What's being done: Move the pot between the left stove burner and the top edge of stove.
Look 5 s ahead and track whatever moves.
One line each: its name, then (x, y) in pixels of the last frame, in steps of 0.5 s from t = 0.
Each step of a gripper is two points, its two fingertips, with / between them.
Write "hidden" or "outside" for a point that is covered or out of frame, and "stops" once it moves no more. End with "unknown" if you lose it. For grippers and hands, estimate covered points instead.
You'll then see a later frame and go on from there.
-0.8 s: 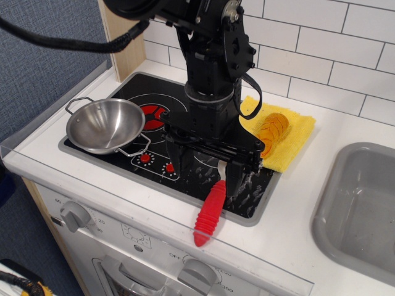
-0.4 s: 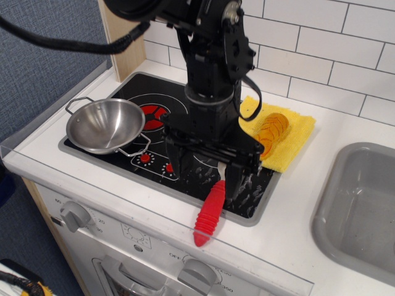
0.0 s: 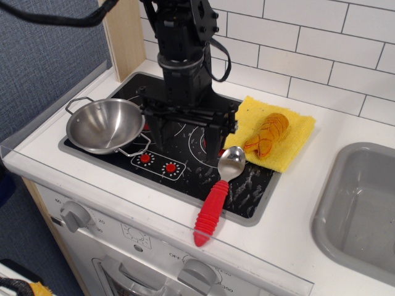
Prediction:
small steel pot: (106, 125) (106, 125) (106, 125) (106, 125) (107, 127) (107, 128) (108, 129) (134, 109) (160, 88) (172, 80) (175, 82)
black robot gripper: (161, 149)/(212, 161) (131, 130)/(179, 135) (114, 123)/(159, 123) (117, 130)/(159, 129) (122, 129)/(153, 127) (126, 127)/(148, 126) (131, 125)/(142, 124) (156, 105)/(167, 105) (182, 85)/(191, 85) (193, 77)/(209, 80) (194, 79)/(221, 85)

